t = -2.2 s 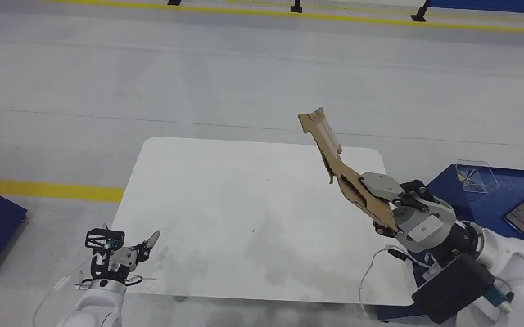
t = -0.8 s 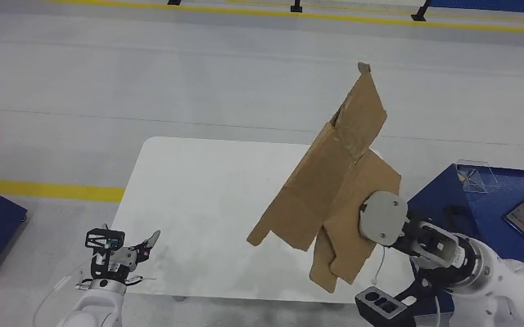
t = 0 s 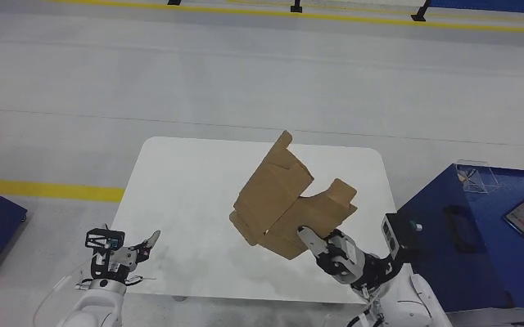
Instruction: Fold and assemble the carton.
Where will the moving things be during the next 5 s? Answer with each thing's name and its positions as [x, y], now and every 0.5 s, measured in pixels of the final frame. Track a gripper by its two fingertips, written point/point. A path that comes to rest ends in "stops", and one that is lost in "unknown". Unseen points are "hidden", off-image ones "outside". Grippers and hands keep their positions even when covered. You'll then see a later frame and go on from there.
brown cardboard carton: [287, 202] [282, 203] [277, 203] [263, 227] [255, 248] [254, 249] [258, 230] [261, 211] [258, 219] [254, 236] [251, 253]
robot's left gripper: [108, 226]/[161, 233] [108, 226]/[161, 233] [129, 219]/[175, 216] [209, 231]/[208, 222] [238, 249]/[231, 238] [243, 243]/[243, 243] [238, 215]/[238, 215] [245, 215]/[245, 215] [235, 203]/[234, 203] [190, 191]/[154, 193] [203, 190]/[149, 189]
robot's right gripper: [299, 226]/[299, 225] [293, 223]/[293, 222] [298, 204]/[298, 204] [271, 239]/[271, 240] [272, 245]/[271, 245] [277, 243]/[269, 248] [295, 241]/[272, 224] [288, 250]/[269, 222] [270, 229]/[269, 228] [277, 220]/[277, 220] [273, 260]/[273, 260]

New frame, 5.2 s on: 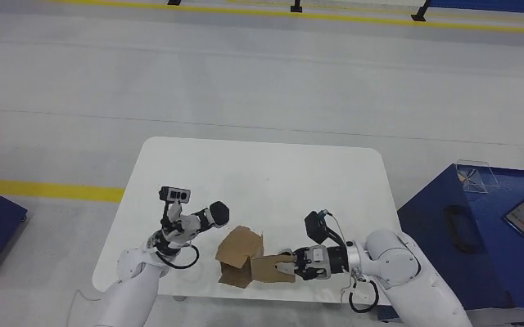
brown cardboard carton: [250, 260] [266, 263] [267, 276] [263, 276] [268, 262] [268, 259] [266, 258] [264, 258] [260, 253] [261, 252] [258, 248]
robot's left gripper: [228, 207]/[177, 202] [254, 247]/[222, 234] [255, 252]/[228, 240] [256, 252]/[228, 239] [233, 244]/[231, 258] [230, 250]/[245, 266] [226, 247]/[245, 255] [228, 242]/[252, 247] [226, 243]/[251, 248] [240, 245]/[250, 246] [247, 244]/[248, 244]
robot's right gripper: [274, 267]/[274, 266] [280, 272]/[280, 272] [277, 281]/[277, 281] [274, 280]/[274, 279] [286, 255]/[286, 255] [281, 262]/[281, 262] [278, 260]/[278, 260] [277, 263]/[277, 262] [276, 258]/[276, 258] [276, 256]/[276, 256] [281, 265]/[276, 245]

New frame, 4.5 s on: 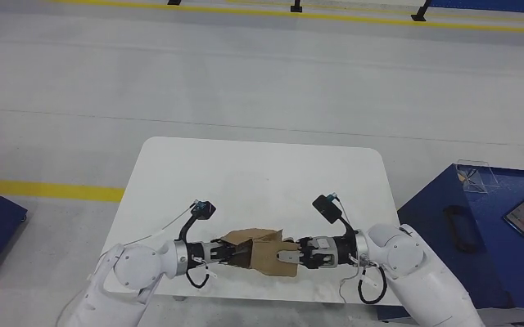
brown cardboard carton: [261, 252] [258, 248] [253, 238] [251, 227] [251, 231] [249, 232] [251, 235] [254, 238] [257, 241] stops
robot's left gripper: [240, 245]/[250, 246] [247, 244]/[248, 244] [253, 241]/[253, 240] [257, 239]/[257, 239] [257, 245]/[257, 245] [257, 246]/[257, 246] [253, 239]/[253, 238] [255, 240]/[255, 239] [262, 253]/[262, 253] stops
robot's right gripper: [276, 256]/[276, 256] [281, 265]/[276, 245] [311, 223]/[319, 196] [304, 220]/[326, 194] [281, 235]/[306, 210] [270, 235]/[294, 210] [267, 246]/[291, 215] [280, 231]/[305, 206] [278, 228]/[304, 205] [295, 220]/[317, 196] [285, 238]/[307, 209]

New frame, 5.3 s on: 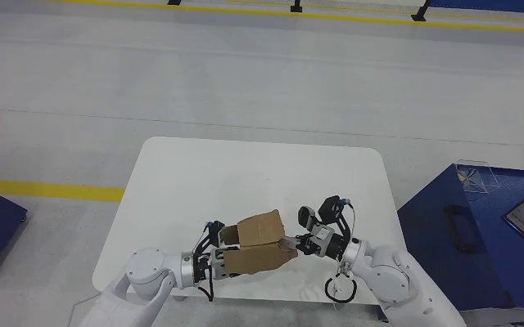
brown cardboard carton: [257, 244] [250, 239] [247, 233] [251, 236] [257, 241] [262, 244] [252, 229] [240, 217] [241, 218] stops
robot's left gripper: [264, 256]/[264, 256] [259, 251]/[259, 251] [254, 242]/[254, 241] [256, 243]/[256, 242] [265, 255]/[265, 255] [266, 254]/[266, 254] [260, 238]/[260, 237] [250, 225]/[250, 224] [251, 228]/[251, 228] stops
robot's right gripper: [277, 240]/[299, 212] [280, 236]/[302, 211] [274, 251]/[295, 220] [289, 233]/[312, 210] [279, 237]/[300, 211] [276, 236]/[296, 211] [280, 226]/[300, 203] [277, 229]/[299, 205] [264, 228]/[289, 202] [273, 207]/[303, 183] [262, 204]/[300, 175]

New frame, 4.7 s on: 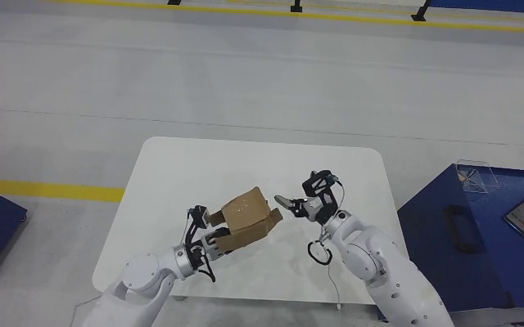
brown cardboard carton: [245, 221] [244, 222] [243, 222] [240, 225] [244, 230] [247, 233] [247, 235] [247, 238] [248, 240] stops
robot's left gripper: [252, 227]/[252, 227] [252, 228]/[252, 228] [253, 230]/[252, 229] [250, 232]/[250, 231] [255, 236]/[255, 236] [258, 242]/[258, 241] [258, 244]/[258, 243] [257, 245]/[257, 245] [259, 248]/[259, 247] stops
robot's right gripper: [274, 199]/[312, 175] [259, 211]/[296, 179] [253, 216]/[291, 184] [278, 216]/[310, 194] [274, 224]/[298, 202] [269, 227]/[295, 202] [265, 232]/[292, 205] [271, 230]/[297, 207] [266, 236]/[291, 211] [323, 189]/[352, 177] [340, 184]/[370, 175]

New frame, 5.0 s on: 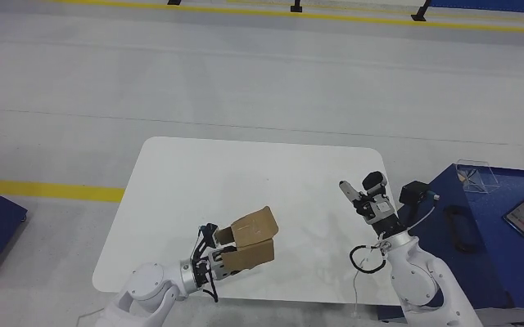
brown cardboard carton: [250, 242] [275, 240] [242, 241] [251, 243] stops
robot's left gripper: [260, 249]/[260, 249] [288, 252]/[288, 252] [256, 252]/[256, 252] [262, 253]/[261, 252] [297, 252]/[260, 215] [262, 274]/[242, 223] [225, 274]/[222, 226] [227, 288]/[246, 244] [235, 287]/[254, 244] [237, 286]/[254, 242] [250, 280]/[259, 235]
robot's right gripper: [340, 184]/[370, 175] [340, 184]/[370, 175] [340, 184]/[370, 175] [340, 184]/[370, 175] [339, 185]/[369, 175] [294, 205]/[328, 190] [281, 222]/[314, 206] [267, 238]/[299, 218] [269, 228]/[302, 210] [264, 234]/[297, 216] [279, 238]/[311, 218]

